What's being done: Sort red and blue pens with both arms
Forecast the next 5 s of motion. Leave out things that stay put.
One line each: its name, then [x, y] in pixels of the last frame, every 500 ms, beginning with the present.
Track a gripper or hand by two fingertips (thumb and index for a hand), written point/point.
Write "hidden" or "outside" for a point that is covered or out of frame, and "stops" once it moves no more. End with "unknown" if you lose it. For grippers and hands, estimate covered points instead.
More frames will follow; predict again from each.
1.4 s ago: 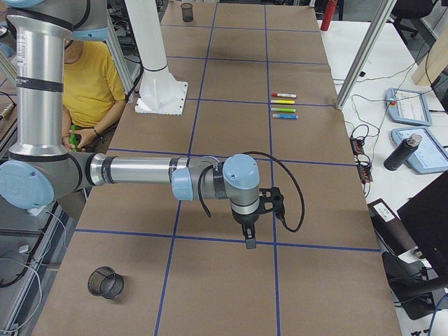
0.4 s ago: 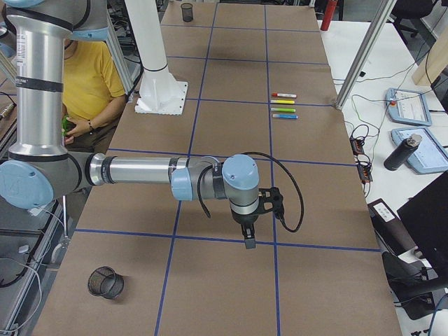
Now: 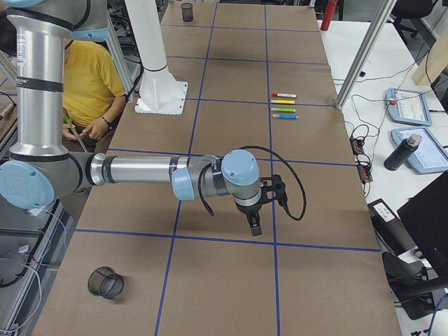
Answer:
metal rod with green handle: [83, 146] hidden hidden hidden [74, 143] [75, 146] [75, 148] [75, 152] stops
hand on the left: [74, 126]/[75, 137] outside outside outside [68, 144]/[65, 150] [70, 146]/[66, 152] [72, 148]/[68, 154] [73, 152]/[69, 159] stops
hand on the right: [82, 133]/[90, 138] [82, 135]/[88, 142] [81, 136]/[85, 146] [81, 137]/[84, 148] outside outside [76, 146]/[72, 155] [74, 149]/[71, 159] stops
robot's left gripper: outside outside outside [283, 2]/[280, 7] [280, 19]/[281, 22] [273, 42]/[276, 47] [271, 61]/[273, 68] [276, 72]/[275, 81] [277, 80]/[277, 89] [275, 89]/[275, 94] [273, 92]/[273, 96]
robot's right gripper: [250, 204]/[256, 230] [257, 196]/[265, 221] [266, 179]/[274, 203] [277, 162]/[283, 185] [286, 148]/[290, 168] [282, 136]/[285, 154] [281, 135]/[283, 151] [280, 136]/[283, 153] stops

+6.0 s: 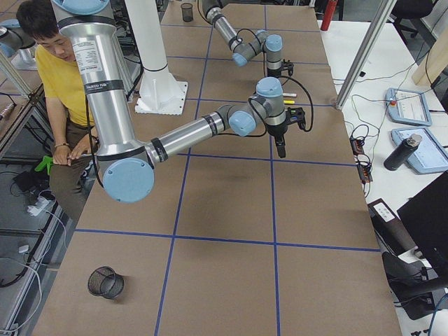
white pen with red cap: [284, 95] [285, 91] [285, 85] [270, 63] [260, 48] hidden hidden hidden hidden hidden hidden
robot's left gripper: [273, 93]/[273, 95] [274, 92]/[274, 94] [273, 86]/[273, 88] [258, 63]/[258, 65] [241, 37]/[241, 39] [230, 15]/[229, 17] outside outside outside outside outside

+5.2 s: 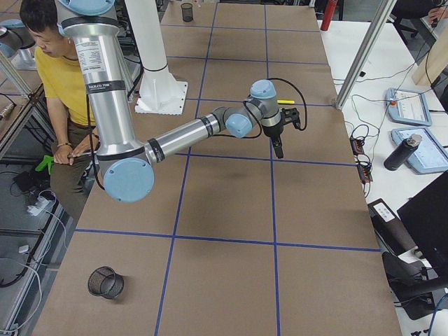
hand on the right: [71, 153]/[71, 163] [71, 153]/[70, 163] [70, 153]/[69, 163] [69, 153]/[68, 163] [69, 153]/[67, 163] [67, 149]/[65, 158] [62, 111]/[59, 117] [58, 72]/[54, 76] [56, 60]/[52, 64] [57, 62]/[53, 65] [57, 65]/[53, 67]
bystander's hand: [432, 19]/[428, 17] [430, 18]/[426, 17] [429, 17]/[424, 17] [427, 17]/[423, 16] [426, 16]/[421, 16] [424, 16]/[419, 16] [423, 17]/[418, 17] stops
robot's left gripper: outside [184, 2]/[187, 1] [186, 1]/[188, 0] outside outside outside outside outside outside outside outside

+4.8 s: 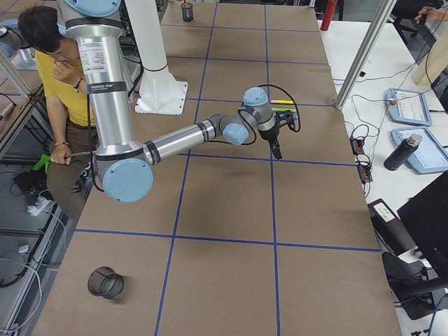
hand on the right: [57, 62]/[53, 65] [57, 67]/[52, 69] [56, 71]/[51, 74] [57, 79]/[51, 82] [59, 90]/[52, 93] [60, 97]/[53, 100] [61, 99]/[54, 103] [61, 101]/[54, 105] [62, 105]/[57, 109] [62, 110]/[60, 115] [62, 115]/[63, 121]
robot's left gripper: outside outside outside outside outside outside outside outside outside stops
robot's right gripper: [275, 142]/[280, 158] [275, 142]/[280, 158] [275, 142]/[279, 158] [275, 142]/[279, 158] [274, 141]/[277, 156] [271, 133]/[273, 150] [271, 111]/[271, 125] [266, 99]/[266, 112] [274, 100]/[274, 111] [279, 102]/[278, 112] [275, 108]/[275, 115]

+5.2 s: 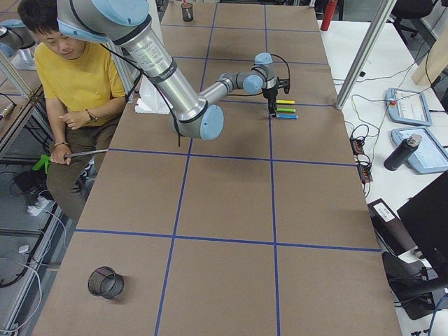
blue pen: [285, 116] [285, 116] [285, 115] [287, 113] [288, 111] [287, 109] [283, 108] [280, 106] [273, 113] [250, 138] [218, 173]
hand on the right: [62, 116]/[64, 123] [64, 122]/[65, 128] [65, 126]/[66, 132] [66, 129]/[66, 134] [67, 133]/[65, 136] [67, 125]/[63, 129] [63, 102]/[59, 105] [59, 78]/[54, 81] [59, 71]/[54, 72] [62, 80]/[57, 82] [64, 95]/[61, 99]
robot's left gripper: outside/[257, 1] outside/[257, 1] outside/[257, 1] outside/[257, 1] outside/[258, 1] outside/[258, 1] outside/[257, 2] outside/[250, 2] outside/[243, 2] stops
robot's right gripper: [275, 110]/[274, 117] [275, 113]/[274, 118] [274, 115]/[274, 120] [273, 116]/[273, 119] [274, 114]/[274, 116] [277, 106]/[277, 108] [272, 104]/[272, 107] [267, 102]/[267, 104] [258, 110]/[259, 112] [245, 134]/[246, 137] [220, 173]/[221, 177]

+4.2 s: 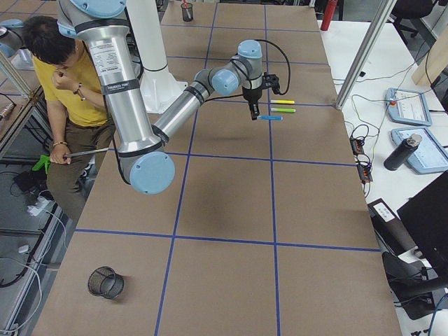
blue pen: [269, 118] [237, 152] [205, 187] [173, 221] [152, 233] [131, 245] [111, 256] [103, 261] [96, 265] [98, 272] [101, 279]
metal rod with green handle: [72, 155] [72, 154] [71, 153] [71, 153] hidden hidden hidden hidden [69, 179] stops
hand on the left: [70, 156]/[67, 164] [70, 156]/[67, 163] [70, 156]/[66, 163] [69, 155]/[66, 162] [68, 158]/[64, 165] [67, 162]/[62, 168] [66, 165]/[60, 170] [65, 168]/[58, 172] [64, 170]/[57, 174] stops
hand on the right: [60, 71]/[55, 72] [63, 86]/[58, 89] [65, 102]/[62, 105] [67, 117]/[66, 122] [72, 123]/[71, 129] [76, 129]/[77, 136] [81, 134]/[82, 143] [90, 132]/[91, 139] [97, 130]/[98, 137] [95, 132]/[97, 138] [92, 133]/[95, 140]
robot's right gripper: [254, 116]/[254, 119] [238, 150]/[239, 153] [202, 186]/[204, 190] [157, 214]/[157, 219] [113, 225]/[110, 230] [99, 237]/[96, 241] [97, 238]/[93, 242] [86, 242]/[81, 245] [85, 246]/[80, 249] [85, 247]/[78, 252] [92, 245]/[68, 264]

